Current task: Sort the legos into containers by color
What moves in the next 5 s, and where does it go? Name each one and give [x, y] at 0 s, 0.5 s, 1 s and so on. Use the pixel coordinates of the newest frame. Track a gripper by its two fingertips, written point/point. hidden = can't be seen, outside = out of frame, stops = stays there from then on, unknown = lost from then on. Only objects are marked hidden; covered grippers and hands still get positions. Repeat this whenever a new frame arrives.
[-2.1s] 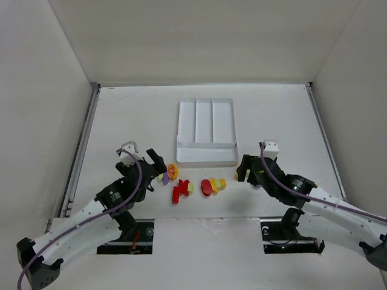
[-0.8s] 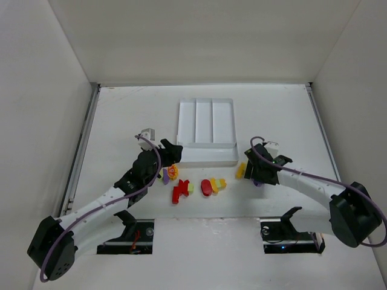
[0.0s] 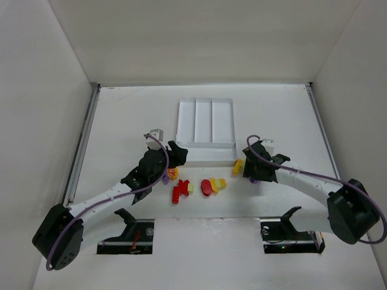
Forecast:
purple flower-print brick: [255, 178] hidden hidden hidden hidden hidden hidden hidden [205, 162] [200, 159] [198, 156]
purple rounded brick: hidden hidden hidden hidden hidden hidden hidden hidden [199, 160] [194, 156] [190, 153]
light green square brick: hidden [238, 161] [218, 160] [207, 165] [203, 165] [203, 164] hidden hidden hidden hidden hidden
light green square brick: [242, 165] [233, 160] [213, 160] [203, 165] [199, 165] [199, 165] hidden hidden hidden hidden hidden
long yellow brick: [236, 167] [226, 164] [207, 167] [196, 170] [192, 170] [193, 171] [195, 172] [198, 172] [193, 171] [184, 168] [179, 166]
robot's left gripper: [174, 151]/[186, 149] [189, 150]/[206, 148] [194, 164]/[212, 162] [194, 164]/[212, 160] [197, 162]/[208, 156] [200, 159]/[206, 156] [202, 163]/[209, 159] [204, 162]/[209, 159] [200, 160]/[204, 157] [189, 152]/[193, 149] [186, 149]/[188, 145]
robot's right gripper: [248, 174]/[262, 176] [238, 170]/[252, 171] [217, 169]/[230, 166] [209, 169]/[222, 165] [204, 170]/[217, 165] [204, 170]/[217, 166] [204, 170]/[217, 166] [205, 170]/[218, 166] [201, 170]/[216, 165] [215, 162]/[229, 161] [202, 152]/[209, 152]

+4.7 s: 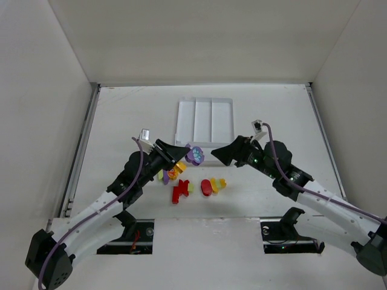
purple flower-print brick: [197, 156] [199, 156] [202, 156] [211, 150] [218, 139] [222, 143] [224, 153] hidden hidden hidden hidden
purple rounded brick: [189, 153] [191, 153] [192, 154] [190, 154] [188, 152] [189, 152] [192, 152] [197, 150] [199, 148] stops
light green square brick: hidden hidden [186, 158] [183, 157] hidden hidden hidden hidden hidden [193, 155] [192, 156]
light green square brick: hidden hidden [182, 161] [180, 160] hidden hidden hidden hidden hidden [189, 157] [189, 158]
long yellow brick: [179, 166] [179, 166] [180, 167] [178, 167] [177, 165] [179, 164] [182, 163] [186, 163] [188, 163] [187, 164] [186, 166]
robot's left gripper: [186, 152]/[189, 148] [188, 151]/[189, 147] [189, 152]/[190, 148] [187, 153]/[187, 149] [185, 152]/[188, 149] [184, 151]/[188, 149] [188, 151]/[192, 148] [194, 148]/[197, 146] [197, 148]/[199, 145] [198, 150]/[199, 147] [196, 152]/[198, 149]
robot's right gripper: [212, 151]/[222, 150] [199, 151]/[203, 153] [199, 151]/[200, 152] [212, 142]/[213, 144] [217, 127]/[222, 129] [219, 140]/[225, 142] [220, 140]/[231, 143] [198, 156]/[205, 157] [197, 154]/[199, 155] [201, 154]/[203, 155] [203, 154]/[205, 154]

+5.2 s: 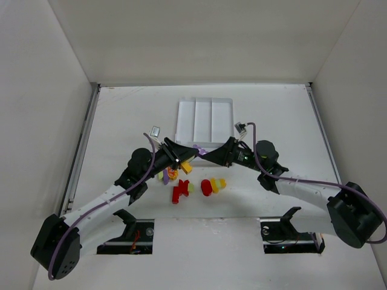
purple rounded brick: [201, 150] [211, 139] [215, 148] [212, 154] [211, 154] [211, 154] [211, 154] [211, 154] [211, 154] hidden hidden
light green square brick: [191, 156] [188, 156] [187, 155] [189, 155] [193, 154] [196, 158] [198, 159] [198, 158] [203, 147] [206, 143] [205, 144]
light green square brick: [188, 159] [184, 159] [183, 158] [185, 158] [189, 157] [193, 160] [193, 161] [193, 161] [199, 150] [202, 146] [201, 146]
long yellow brick: [186, 167] [182, 167] [181, 166] [183, 166] [187, 165] [190, 167] [190, 169] [190, 168] [197, 157] [200, 154] [200, 155]
robot's left gripper: [196, 153]/[197, 149] [192, 154]/[195, 150] [190, 153]/[193, 149] [191, 153]/[194, 149] [196, 150]/[199, 147] [202, 154]/[203, 151] [202, 155]/[204, 152] [201, 155]/[205, 149] [190, 149]/[196, 140] [192, 151]/[198, 144] [194, 149]/[201, 145]
robot's right gripper: [203, 154]/[205, 155] [211, 141]/[213, 143] [214, 149]/[219, 151] [213, 145]/[224, 147] [201, 158]/[209, 157] [192, 167]/[196, 166] [190, 167]/[191, 167] [191, 167]/[192, 167] [199, 157]/[200, 158] stops

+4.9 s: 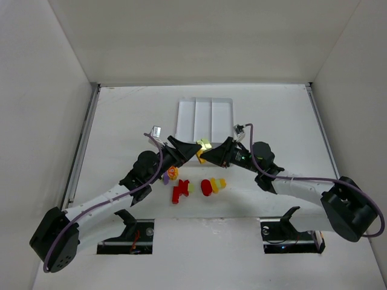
light green square brick: [206, 144] [204, 143] [205, 143] [200, 145] [199, 152] [200, 154] [203, 153] [210, 147] [196, 132] [186, 132] [185, 132]
light green square brick: [201, 146] [200, 146] [201, 146] [196, 147] [195, 154] [196, 156] [193, 156] [185, 148] [177, 142] [174, 144] [182, 144]
long yellow brick: [200, 155] [199, 155] [200, 156] [194, 156] [192, 164] [193, 166] [192, 165] [185, 157] [178, 149] [175, 152] [182, 153]
robot's left gripper: [194, 149]/[200, 145] [195, 146]/[200, 144] [196, 146]/[200, 144] [188, 147]/[191, 144] [191, 154]/[193, 151] [192, 157]/[194, 154] [190, 158]/[191, 155] [182, 149]/[183, 146] [173, 142]/[175, 139] [170, 145]/[172, 142] [179, 145]/[180, 142]
robot's right gripper: [200, 155]/[202, 156] [199, 154]/[200, 156] [198, 154]/[200, 158] [205, 155]/[207, 158] [202, 153]/[205, 156] [201, 151]/[202, 152] [205, 148]/[206, 149] [210, 143]/[212, 144] [195, 128]/[199, 129] [183, 122]/[194, 125] [200, 133]/[206, 135]

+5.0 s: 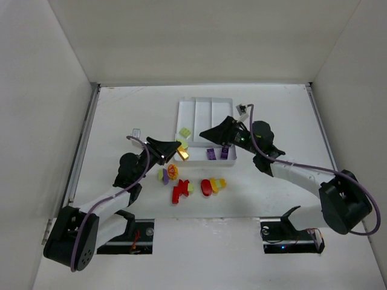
light green square brick: [182, 144] [195, 147] [194, 146] [193, 146] [193, 146] [197, 142] [195, 144] [195, 144] [196, 137] [194, 121] [188, 117]
long yellow brick: [182, 153] [193, 156] [193, 155] [193, 155] [194, 155] [195, 150] [195, 153] [194, 152] [189, 152] [180, 152] [177, 151]
robot's left gripper: [179, 145]/[180, 142] [191, 147]/[191, 144] [191, 146]/[191, 143] [191, 146]/[191, 143] [191, 146]/[191, 144] [188, 149]/[190, 144] [191, 149]/[193, 145] [192, 148]/[194, 145] [187, 148]/[189, 146] [178, 148]/[180, 146] [173, 148]/[175, 145]
robot's right gripper: [200, 133]/[206, 135] [196, 142]/[197, 145] [195, 145]/[196, 146] [195, 145]/[196, 147] [196, 145]/[197, 146] [198, 142]/[199, 143] [196, 144]/[197, 146] [196, 143]/[197, 145] [198, 136]/[199, 138] [194, 120]/[197, 123] [187, 116]/[192, 118]

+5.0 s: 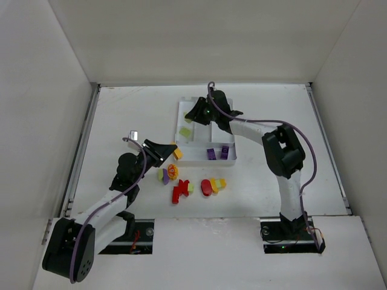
long yellow brick: [177, 151] [181, 148] [198, 132] [204, 122] stops
robot's left gripper: [173, 148]/[175, 145] [175, 146]/[178, 143] [197, 126]/[203, 125] [201, 118]/[208, 117] [201, 115]/[208, 115] [198, 113]/[209, 113] [163, 142]/[172, 139] [151, 169]/[160, 163] [155, 172]/[162, 167] [160, 176]/[164, 174] [162, 179]/[167, 178]
robot's right gripper: [187, 117]/[192, 119] [187, 117]/[195, 121] [229, 128]/[233, 130] [233, 134]/[239, 137] [232, 132]/[240, 135] [234, 133]/[237, 135] [206, 145]/[212, 145] [179, 171]/[190, 168] [176, 170]/[186, 168] [178, 169]/[188, 167] [183, 164]/[194, 163]

